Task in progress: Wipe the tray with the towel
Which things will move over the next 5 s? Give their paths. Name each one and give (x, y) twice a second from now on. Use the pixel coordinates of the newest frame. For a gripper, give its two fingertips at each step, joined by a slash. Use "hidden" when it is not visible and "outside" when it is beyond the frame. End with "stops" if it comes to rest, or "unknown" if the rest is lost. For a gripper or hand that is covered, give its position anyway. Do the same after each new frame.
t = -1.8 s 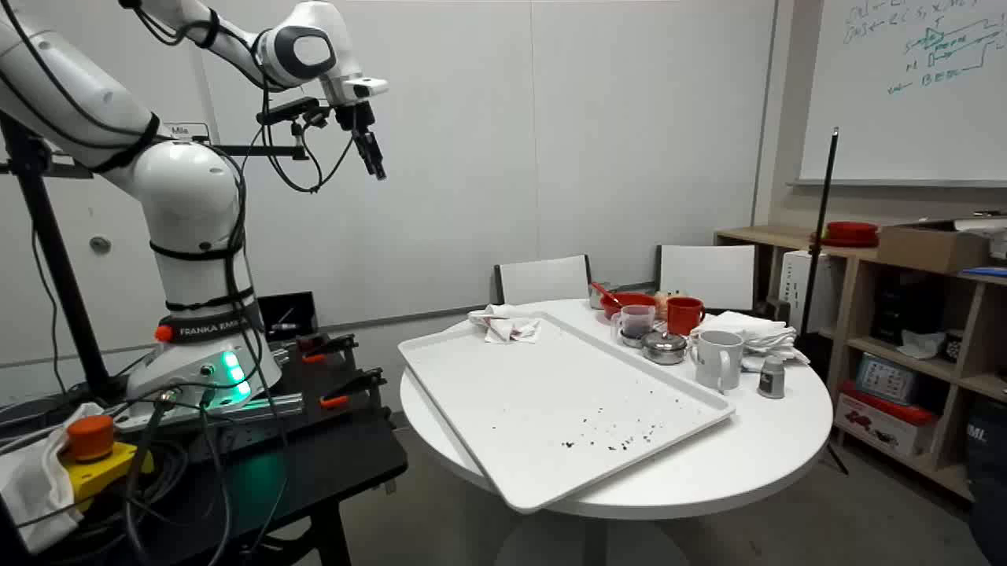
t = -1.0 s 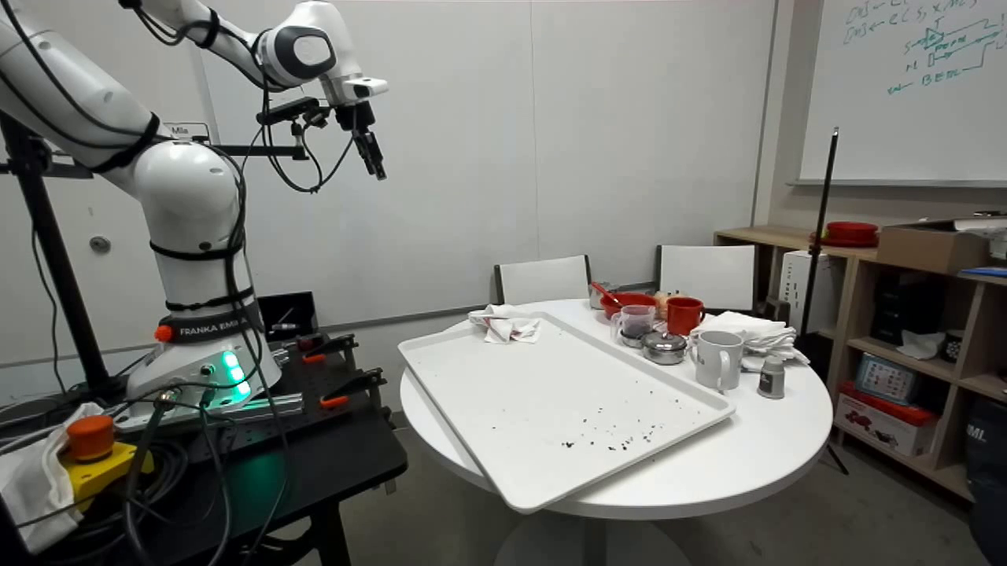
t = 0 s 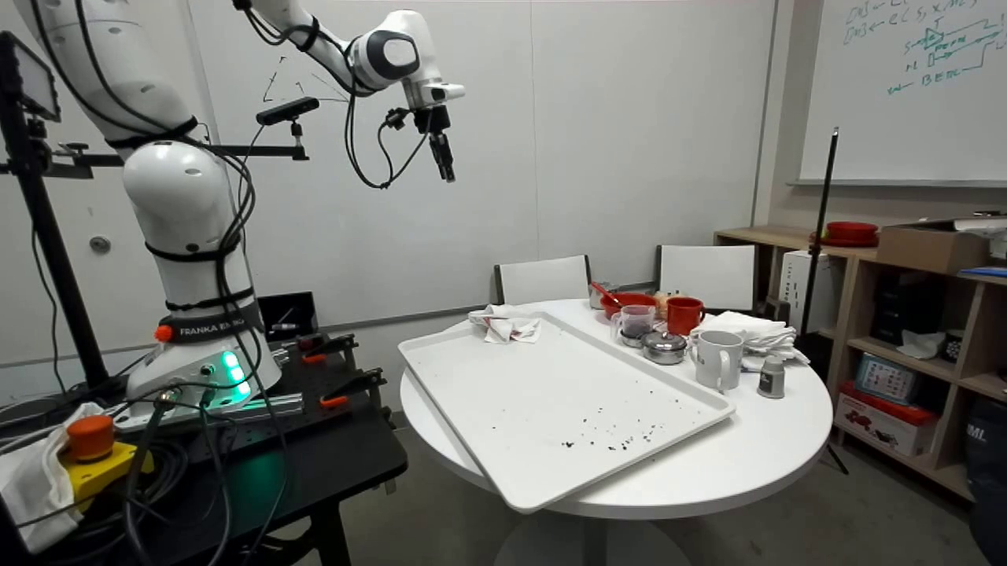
gripper: (452, 182)/(447, 179) (492, 196)/(486, 194) (510, 221)/(499, 216) (511, 247)/(496, 240) (514, 262)/(498, 255) (515, 264)/(499, 257) (516, 282)/(499, 274) (512, 297)/(493, 286) (513, 312)/(495, 300) (508, 325)/(491, 312) (510, 328)/(493, 315)

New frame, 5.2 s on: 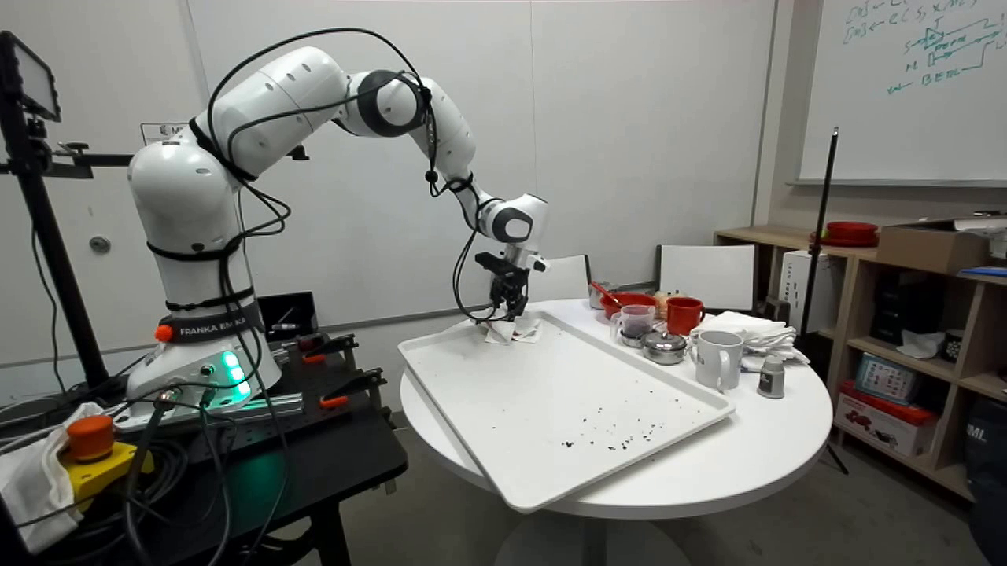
white towel with red stripes: (505, 327) (505, 326) (505, 320) (505, 314) (499, 329) (495, 341) (493, 346) (492, 350) (491, 354) stops
gripper: (508, 328)/(495, 318) (503, 323)/(499, 320) (497, 304)/(495, 303) (496, 287)/(495, 286) (494, 302)/(493, 301) (481, 323)/(480, 322) (480, 323)/(476, 319) (488, 328)/(477, 320) (495, 343)/(483, 333) (489, 362)/(477, 352) (486, 362)/(478, 355)

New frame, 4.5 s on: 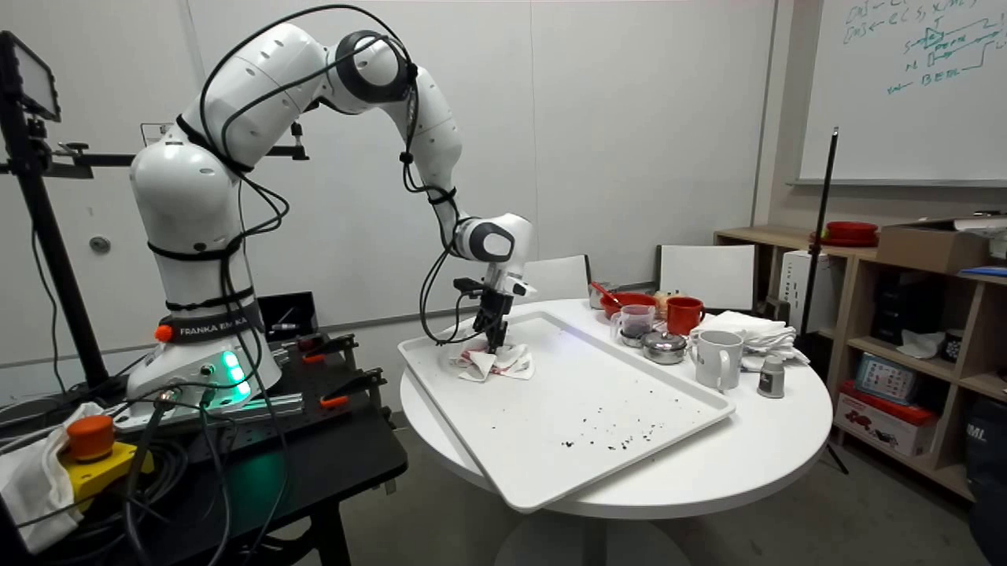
white towel with red stripes: (489, 362) (491, 361) (492, 360) (488, 368) (481, 380) (476, 394) (486, 413) (511, 430) (538, 434) (550, 430) (558, 430)
gripper: (489, 361)/(477, 351) (487, 363)/(478, 355) (485, 355)/(483, 353) (484, 362)/(483, 360) (474, 378)/(473, 376) (469, 388)/(469, 386) (479, 409)/(480, 406) (505, 425)/(507, 421) (534, 428)/(536, 423) (546, 423)/(547, 419) (554, 422)/(555, 418)

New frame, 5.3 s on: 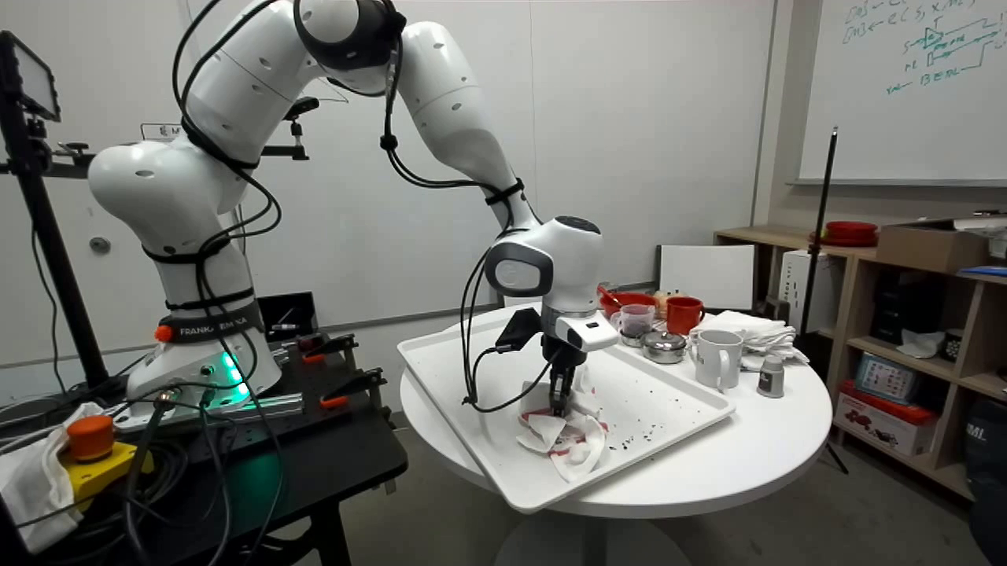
white towel with red stripes: (563, 431) (572, 432) (582, 433) (591, 434) (608, 433) (626, 428) (646, 419) (658, 409) (667, 376) (685, 322) (666, 293)
dark crumbs: (622, 434) (626, 433) (631, 433) (636, 432) (642, 431) hidden hidden hidden hidden (658, 432) (658, 432)
gripper: (559, 423)/(559, 419) (559, 423)/(559, 419) (565, 426)/(565, 422) (590, 439)/(590, 435) (609, 437)/(608, 433) (622, 430)/(620, 427) (641, 412)/(639, 409) (655, 399)/(653, 396) (663, 363)/(660, 360) (681, 298)/(678, 296) (668, 258)/(665, 257)

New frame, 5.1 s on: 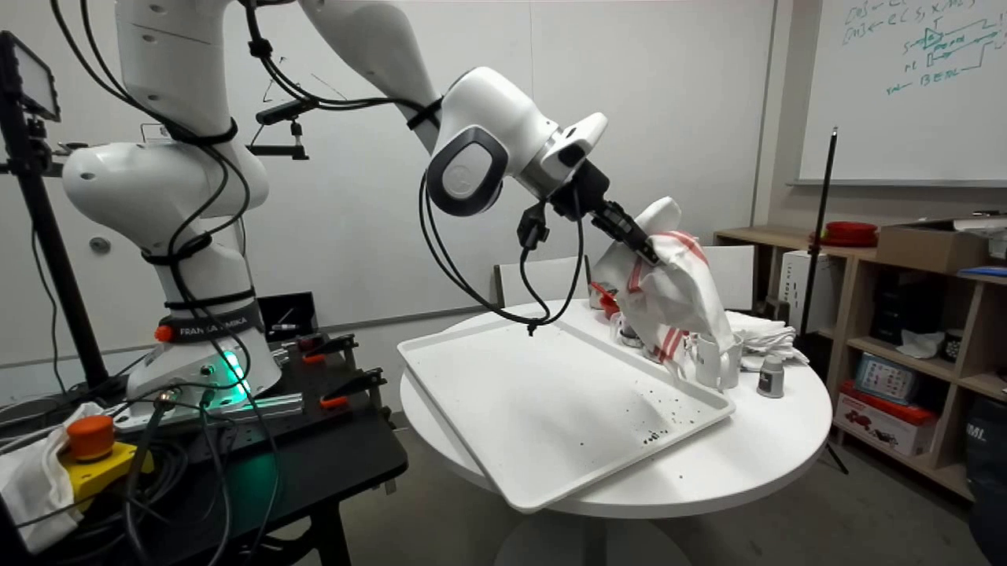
white towel with red stripes: (662, 289) (584, 342) (555, 382) (529, 421) (539, 430) (547, 441) (546, 456) (558, 457) (575, 454) (588, 453) (606, 445)
gripper: (661, 259)/(658, 258) (587, 313)/(585, 311) (537, 368)/(536, 365) (526, 399)/(525, 396) (540, 406)/(538, 403) (544, 420)/(543, 416) (537, 443)/(538, 439) (555, 446)/(555, 442) (572, 442)/(572, 437) (584, 444)/(585, 439) (603, 438)/(604, 433)

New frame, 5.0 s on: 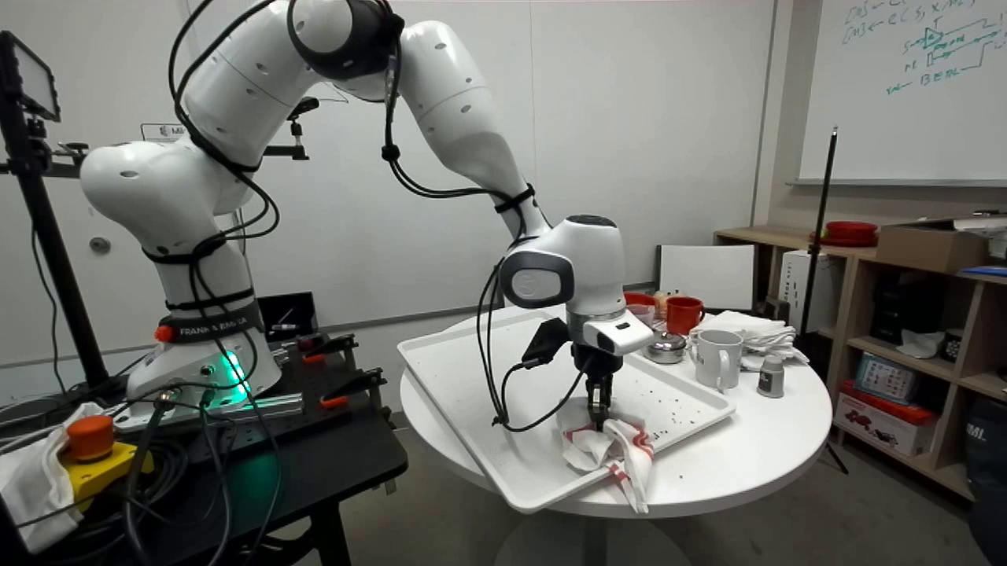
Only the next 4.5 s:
white towel with red stripes: (606, 445) (626, 439) (639, 435) (648, 431) (661, 425) (675, 417) (688, 413) (699, 382) (683, 329) (635, 288)
dark crumbs: (658, 432) (662, 428) hidden hidden hidden hidden hidden hidden (686, 421) (686, 421)
gripper: (603, 438)/(604, 433) (623, 429)/(624, 424) (635, 423)/(635, 419) (643, 419)/(643, 415) (656, 411)/(655, 407) (671, 401)/(670, 397) (680, 392)/(679, 388) (699, 359)/(697, 355) (679, 297)/(677, 293) (630, 243)/(629, 240)

